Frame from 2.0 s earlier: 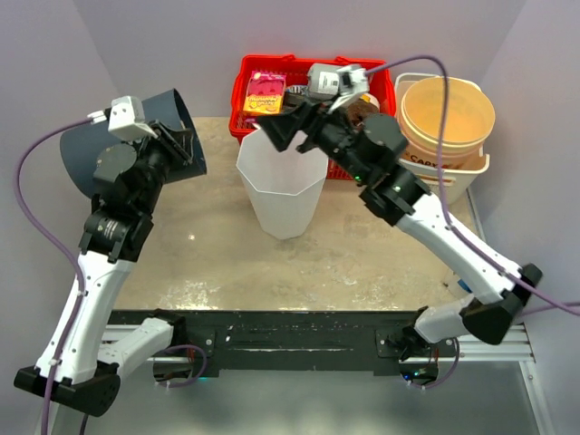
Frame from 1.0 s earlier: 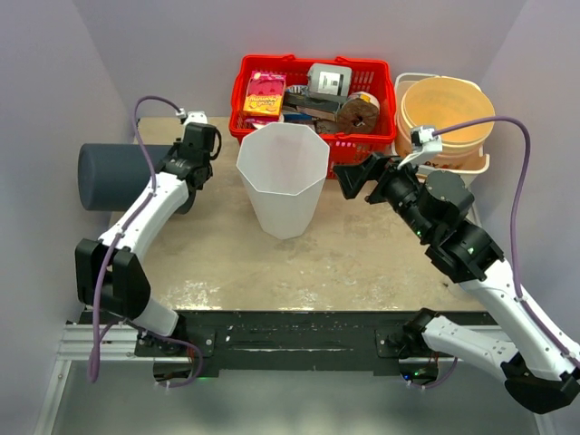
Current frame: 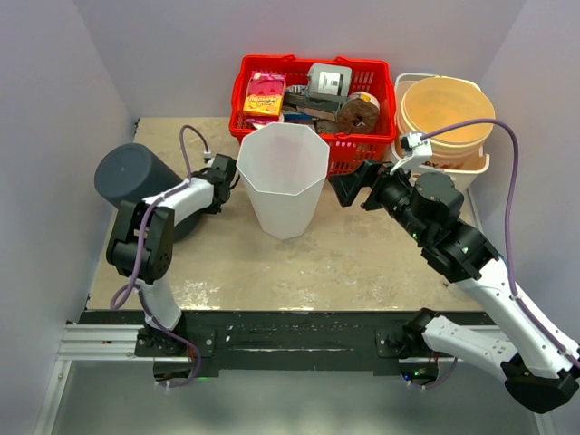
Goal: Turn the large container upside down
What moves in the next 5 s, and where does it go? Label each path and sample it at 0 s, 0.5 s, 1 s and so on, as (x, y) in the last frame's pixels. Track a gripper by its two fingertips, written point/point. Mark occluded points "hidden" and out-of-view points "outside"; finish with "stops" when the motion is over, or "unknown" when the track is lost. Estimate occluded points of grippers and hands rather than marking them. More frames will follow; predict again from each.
dark gray round bin: (149, 192) (147, 193) (146, 195) (141, 200) (144, 204) (144, 205) (144, 205) (144, 205) (144, 205) (147, 184) (149, 157)
white octagonal container: (283, 179) (283, 179) (289, 181) (299, 182) (306, 183) stops
left gripper: (202, 202)/(198, 208) (201, 205)/(198, 211) (201, 202)/(199, 212) (197, 188)/(196, 218) (201, 188)/(200, 218) (188, 206)/(186, 233) (180, 220)/(181, 247) (159, 223)/(186, 232) (125, 229)/(177, 225) (119, 197)/(172, 189) (119, 157)/(168, 150)
right gripper: (329, 178)/(362, 207) (324, 179)/(358, 207) (322, 181)/(356, 207) (321, 181)/(355, 208) (322, 181)/(356, 208) (321, 181)/(355, 207) (318, 182)/(351, 206) stops

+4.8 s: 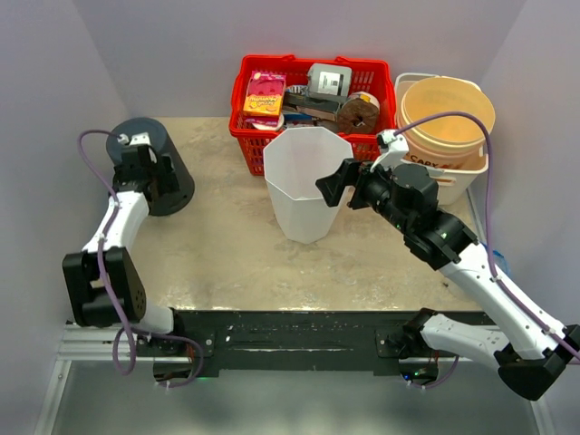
dark gray round bin: (150, 167) (147, 136) (145, 123) (145, 119) stops
white octagonal container: (307, 183) (307, 183) (307, 183) (307, 183) (307, 183) (305, 185) (301, 190) (296, 195) (312, 187) (335, 189) (348, 212)
left gripper: (120, 168)/(169, 160) (118, 136)/(164, 128) (118, 126)/(163, 117) (119, 126)/(164, 117) (138, 132)/(160, 116) (160, 144)/(163, 123) (185, 166)/(178, 144) (211, 188)/(192, 164) stops
right gripper: (316, 182)/(348, 205) (319, 186)/(349, 208) (318, 186)/(347, 207) (318, 184)/(348, 206) (327, 183)/(352, 204) (333, 182)/(353, 201) (335, 181)/(349, 196) (336, 180)/(344, 191) (353, 176)/(360, 183) (363, 175)/(371, 181) (330, 186)/(336, 188)

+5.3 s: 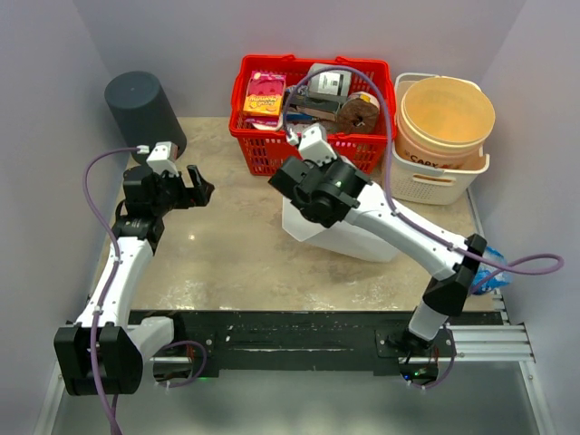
white octagonal container: (340, 217) (344, 222) (342, 227) (340, 232) (336, 231) (333, 230) stops
left gripper: (214, 188)/(192, 166) (210, 188)/(189, 166) (208, 189)/(188, 167) (206, 191)/(186, 167) (206, 191)/(186, 167) (207, 190)/(186, 167) (207, 190)/(186, 167) (224, 195)/(202, 174) (245, 203)/(223, 184) (257, 209)/(232, 191) (273, 218)/(250, 195)
right gripper: (296, 192)/(301, 188) (292, 199)/(295, 192) (289, 209)/(293, 197) (287, 219)/(292, 202) (286, 212)/(294, 197) (290, 197)/(303, 191) (293, 182)/(312, 184) (317, 193)/(337, 198) (349, 211)/(368, 220) (374, 213)/(392, 224) (375, 213)/(396, 231)

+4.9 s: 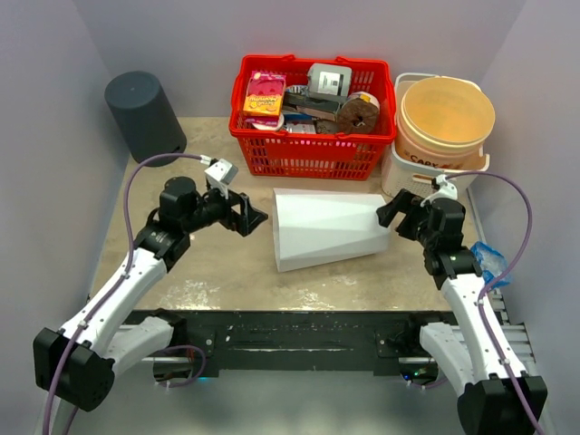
white octagonal container: (329, 228) (329, 228) (329, 228) (329, 228) (327, 227) (325, 225) (323, 220) (321, 217) (313, 204) (297, 192) (282, 205)
left gripper: (267, 217)/(245, 194) (290, 223)/(264, 197) (289, 218)/(265, 192) (287, 212)/(264, 188) (283, 208)/(265, 191) (279, 203)/(266, 193) (274, 201)/(264, 195) (270, 205)/(262, 200) (269, 215)/(260, 210) (269, 236)/(259, 226) (273, 239)/(259, 224)
right gripper: (377, 213)/(397, 231) (369, 211)/(392, 229) (367, 212)/(391, 230) (366, 212)/(390, 230) (371, 214)/(387, 229) (376, 214)/(387, 228) (376, 206)/(388, 222) (375, 199)/(389, 218) (365, 194)/(381, 215) (340, 199)/(360, 217) (324, 210)/(346, 226)

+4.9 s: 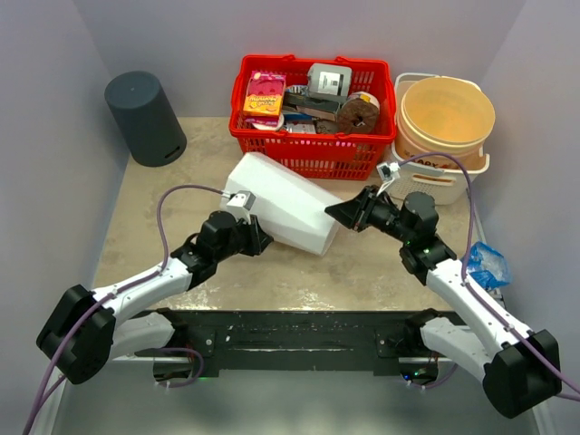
white octagonal container: (282, 205) (281, 205) (281, 205) (281, 205) (281, 205) (281, 205) (283, 207) (290, 211) (295, 211) stops
left gripper: (273, 239)/(259, 224) (275, 238)/(257, 221) (278, 234)/(256, 212) (269, 199)/(249, 181) (250, 177)/(238, 154) (261, 177)/(246, 153) (266, 187)/(247, 163) (274, 203)/(254, 177) (275, 208)/(259, 182) (272, 202)/(258, 176) (270, 203)/(257, 179)

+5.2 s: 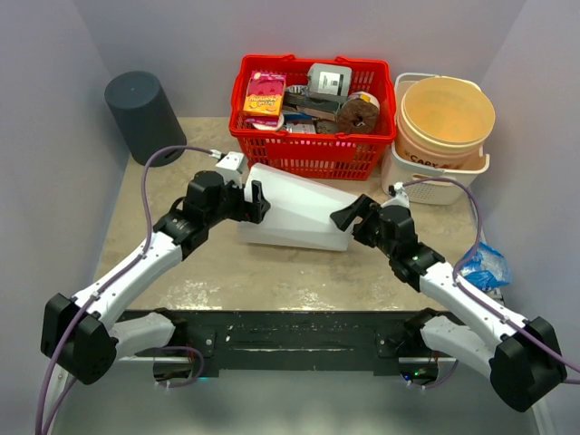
white octagonal container: (295, 209) (295, 209) (296, 209) (300, 206) (304, 206) (297, 202) (288, 197) (280, 195) (273, 199) (267, 199) (258, 199)
left gripper: (270, 206)/(257, 181) (266, 221)/(251, 198) (267, 218)/(250, 197) (264, 214)/(245, 194) (267, 216)/(244, 197) (267, 226)/(242, 207) (267, 238)/(241, 218) (265, 251)/(239, 230) (262, 263)/(238, 241) (258, 264)/(235, 242) (254, 264)/(231, 243)
right gripper: (330, 215)/(353, 232) (331, 212)/(353, 230) (332, 211)/(354, 229) (336, 210)/(355, 229) (343, 211)/(357, 229) (336, 201)/(350, 222) (327, 188)/(342, 214) (310, 180)/(328, 209) (279, 183)/(305, 211) (266, 183)/(295, 210) (254, 184)/(285, 210)

